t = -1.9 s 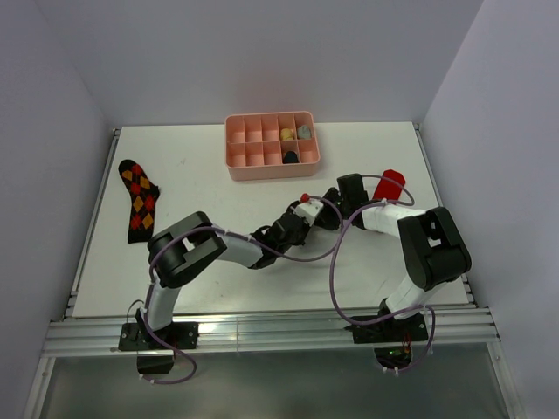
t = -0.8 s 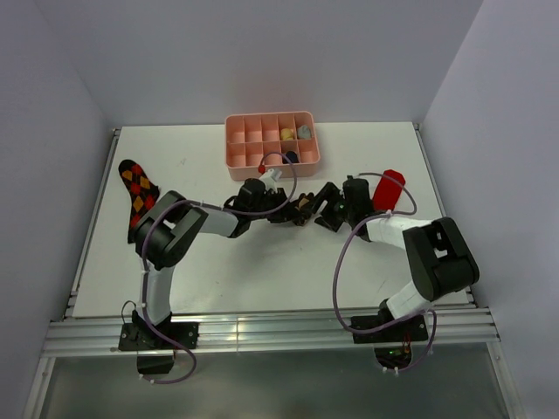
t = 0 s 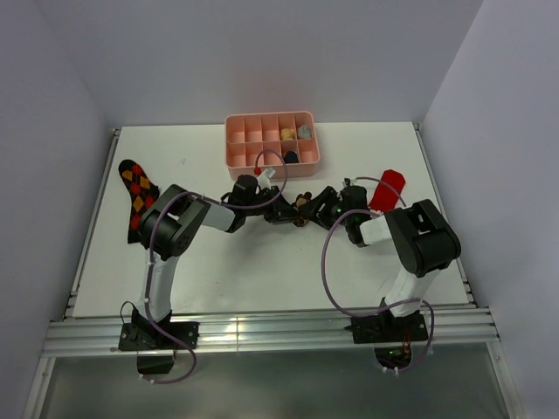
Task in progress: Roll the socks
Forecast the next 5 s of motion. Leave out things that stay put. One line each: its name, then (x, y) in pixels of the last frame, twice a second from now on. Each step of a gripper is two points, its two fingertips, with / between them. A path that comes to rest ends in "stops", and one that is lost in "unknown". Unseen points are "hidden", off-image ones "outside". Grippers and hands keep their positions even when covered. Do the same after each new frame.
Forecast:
robot's left gripper: (298, 218)/(300, 217) (293, 218)/(299, 216) (282, 212)/(302, 220) (290, 215)/(308, 231) (297, 209)/(311, 224) (301, 216)/(303, 218) (304, 216)/(307, 218) (302, 214)/(306, 216) (302, 214)/(306, 216) (301, 215)/(305, 217) (292, 219)/(300, 223)

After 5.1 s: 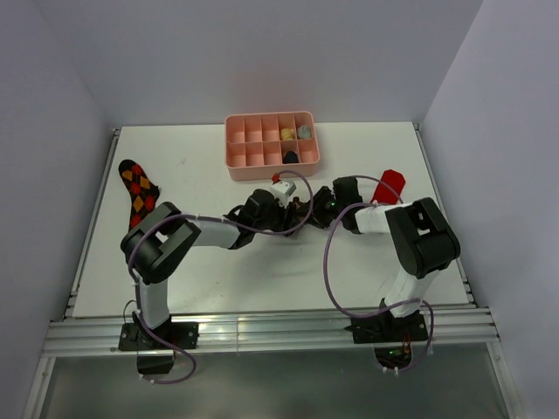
brown and tan argyle sock: (300, 211) (305, 210) (305, 209) (305, 208) (304, 206) (298, 205) (282, 181) hidden hidden hidden hidden
robot's left gripper: (290, 219)/(300, 224) (286, 213)/(305, 228) (295, 212)/(311, 230) (300, 212)/(308, 222) (303, 216)/(305, 218) (295, 215)/(297, 216) (271, 185)/(274, 185) (258, 136)/(262, 135) (251, 152)/(254, 152) (256, 156)/(259, 156) (250, 157)/(253, 157)
robot's right gripper: (298, 211)/(304, 218) (302, 210)/(308, 216) (303, 210)/(309, 216) (305, 209)/(311, 216) (304, 207)/(313, 217) (325, 179)/(342, 197) (344, 186)/(361, 203) (343, 196)/(360, 212) (341, 196)/(358, 212) stops

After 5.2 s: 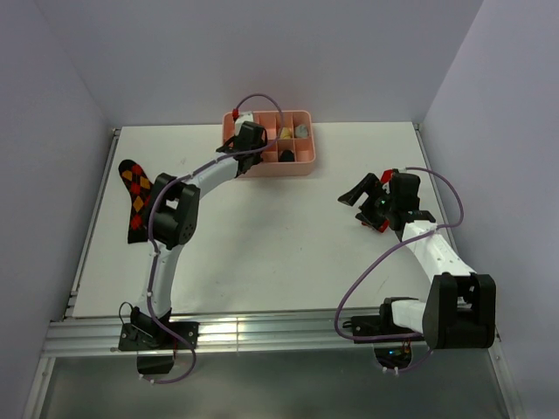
black, red and orange argyle sock: (140, 200) (140, 200) (140, 200) (140, 200) (140, 200) (140, 200) (140, 200) (140, 200) (140, 200) (141, 200) (185, 215)
pink divided tray: (268, 143) (264, 145) (258, 150) (254, 152) stops
robot's left gripper: (249, 157)/(252, 157) (245, 160)/(249, 159) (239, 171)/(242, 170) (225, 161)/(246, 157) (227, 157)/(236, 155) (229, 163)/(237, 162) (226, 157)/(238, 155) (203, 136)/(227, 130) (161, 193)/(182, 181) (144, 218)/(161, 204) (192, 227)/(208, 212)
robot's right gripper: (340, 199)/(356, 215) (339, 199)/(355, 215) (339, 200)/(354, 216) (339, 200)/(354, 216) (338, 200)/(353, 215) (338, 200)/(353, 215) (339, 199)/(354, 214) (342, 194)/(359, 208) (334, 200)/(352, 210) (329, 204)/(347, 212) (327, 208)/(345, 215)

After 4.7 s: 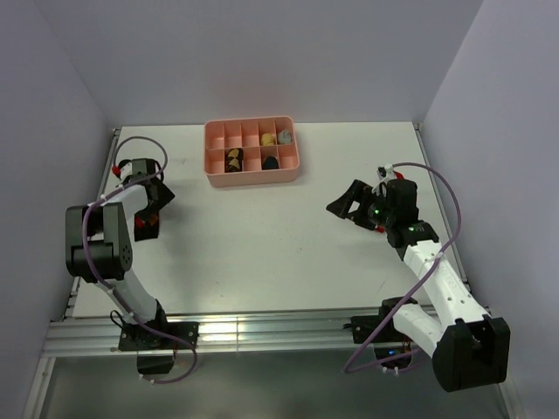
black, red and orange argyle sock: (143, 200) (213, 225) (225, 228) (232, 226) (263, 225) (272, 224) (272, 224) (277, 221) stops
robot's left gripper: (151, 217)/(167, 202) (232, 237)/(251, 225) (243, 233)/(263, 234) (239, 241)/(254, 243) (285, 234)/(301, 234) (276, 224)/(292, 227) (276, 231)/(291, 238) (284, 231)/(297, 235) (288, 225)/(301, 227) stops
robot's right gripper: (328, 207)/(346, 215) (328, 213)/(345, 220) (326, 222)/(343, 229) (321, 226)/(338, 232) (320, 230)/(337, 237) (315, 243)/(328, 250) (311, 247)/(323, 257) (303, 240)/(314, 250) (316, 232)/(327, 243) (315, 230)/(326, 241) (319, 235)/(324, 239)

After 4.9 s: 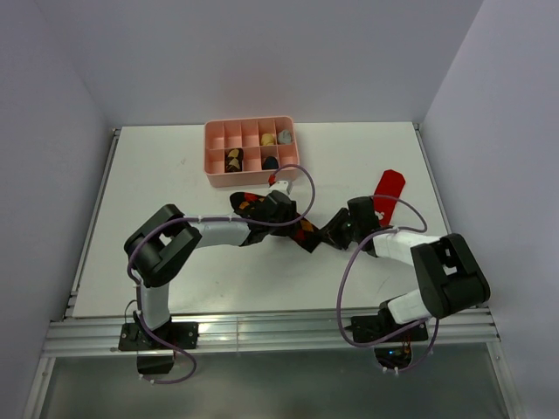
robot's left gripper: (285, 226)/(297, 227) (285, 226)/(297, 227) (285, 226)/(297, 227) (285, 226)/(297, 227) (286, 226)/(297, 227) (286, 226)/(297, 227) (286, 226)/(297, 227) (285, 230)/(299, 234) (299, 232)/(317, 245) (309, 240)/(324, 255) (316, 239)/(326, 248)

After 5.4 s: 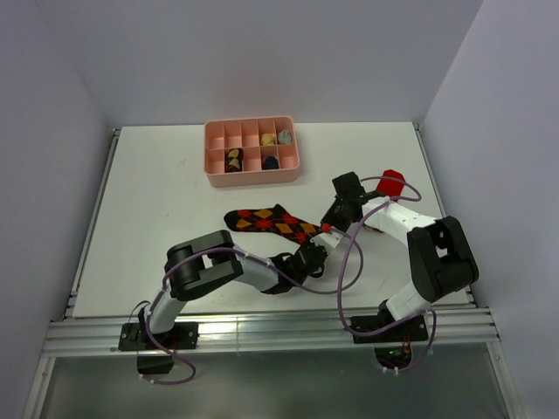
black, red and orange argyle sock: (273, 223) (269, 217) (267, 217) (264, 218) (262, 219) (260, 219) (256, 220) stops
robot's left gripper: (318, 242)/(319, 243) (311, 238)/(311, 238) (304, 237)/(304, 237) (301, 236)/(301, 236) (298, 238)/(298, 238) (296, 239)/(296, 239) (292, 240)/(293, 240) stops
robot's right gripper: (321, 231)/(321, 231) (317, 228)/(318, 229) (313, 212)/(319, 216) (317, 234)/(320, 236) (310, 227)/(312, 229) (307, 222)/(308, 222) (308, 226)/(309, 227) (295, 227)/(297, 228) (294, 226)/(296, 226) (301, 228)/(306, 231) (296, 228)/(299, 229)

